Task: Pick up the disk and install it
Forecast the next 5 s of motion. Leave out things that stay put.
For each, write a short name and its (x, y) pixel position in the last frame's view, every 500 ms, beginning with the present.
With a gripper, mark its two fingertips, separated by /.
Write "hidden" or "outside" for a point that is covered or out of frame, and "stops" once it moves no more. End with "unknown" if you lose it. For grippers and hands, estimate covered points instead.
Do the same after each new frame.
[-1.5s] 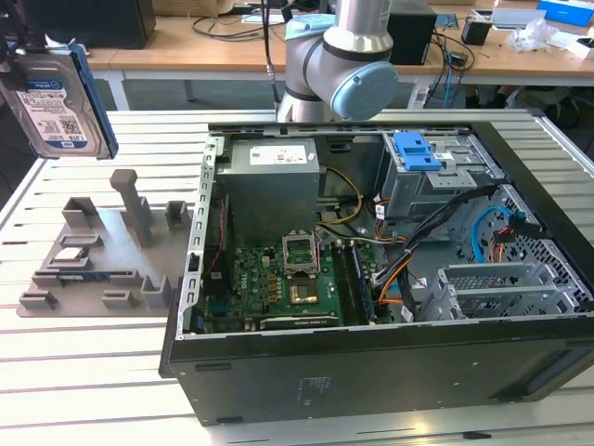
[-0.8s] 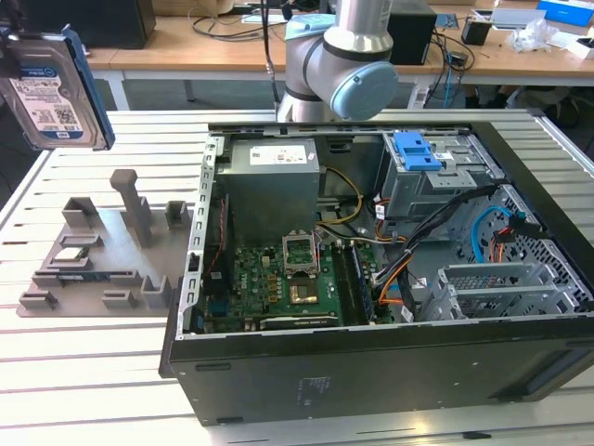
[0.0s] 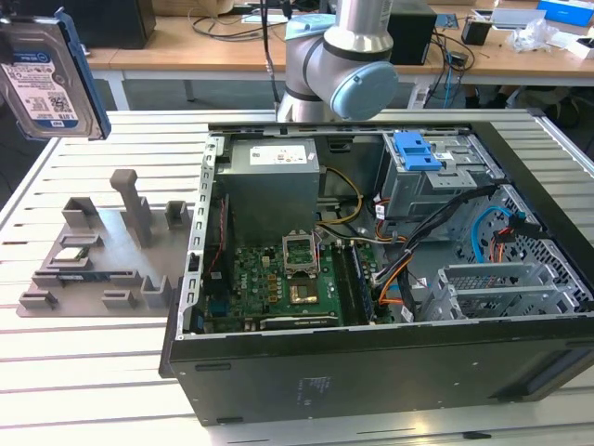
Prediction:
hard disk in blue caddy: (46, 79) (42, 68) (37, 56) (32, 45) (29, 36) (34, 36) (40, 35) (56, 35) (72, 35) (88, 35) (115, 35)
robot gripper: (5, 62)/(19, 52) outside outside outside outside outside outside (15, 10)/(30, 3) (29, 10)/(43, 3) (46, 10)/(59, 3) (76, 10)/(88, 3)

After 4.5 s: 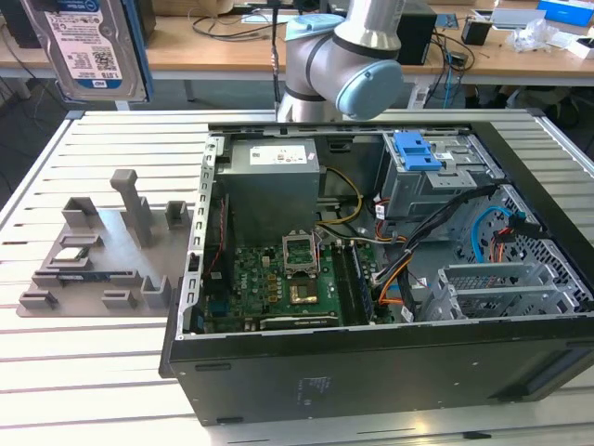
hard disk in blue caddy: (88, 35) (115, 35) (142, 35) (168, 35) (195, 35) (216, 36) (234, 37) (246, 38) (258, 40) (270, 42) (280, 44)
robot gripper: (46, 10)/(59, 3) (76, 10)/(88, 3) (106, 11)/(116, 3) (136, 11)/(144, 3) (166, 11)/(173, 4) (188, 12)/(194, 4) (209, 13)/(213, 4) (221, 15)/(225, 6) (234, 17)/(237, 9) (246, 19)/(249, 11) (257, 22)/(259, 13)

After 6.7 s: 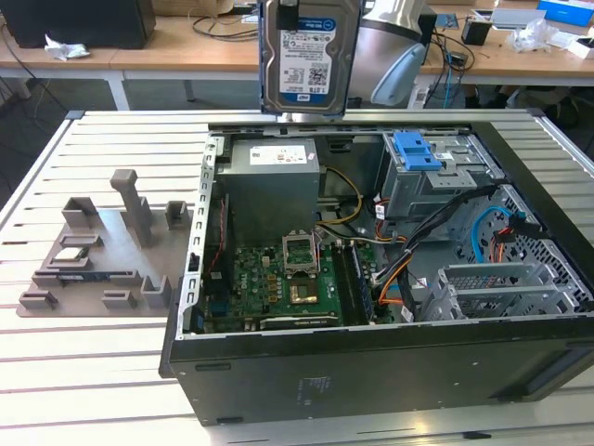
hard disk in blue caddy: (308, 52) (321, 53) (334, 54) (346, 56) (356, 61) (360, 63) (365, 65) (370, 67) (376, 69) (381, 71) (386, 74)
robot gripper: (287, 29)/(288, 20) (300, 30)/(300, 22) (314, 31)/(313, 23) (328, 32)/(326, 24) (337, 38)/(335, 28) (341, 40)/(339, 31) (345, 42)/(343, 33) (350, 44)/(348, 34) (356, 46)/(353, 37) (362, 48)/(359, 39) (367, 51)/(364, 42)

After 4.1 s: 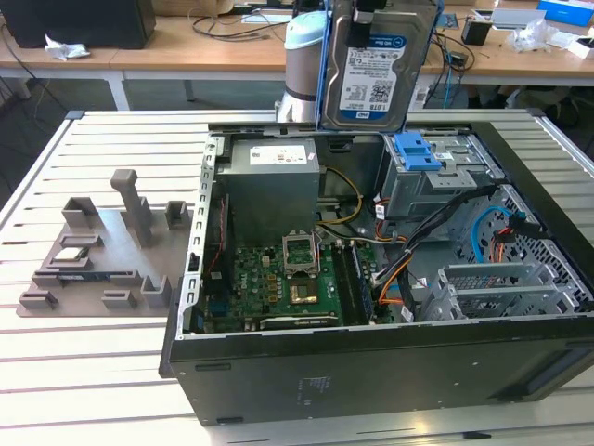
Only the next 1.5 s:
hard disk in blue caddy: (377, 70) (382, 72) (387, 74) (392, 76)
robot gripper: (357, 46)/(355, 37) (363, 49)/(360, 40) (368, 51)/(365, 42) (374, 54)/(370, 45)

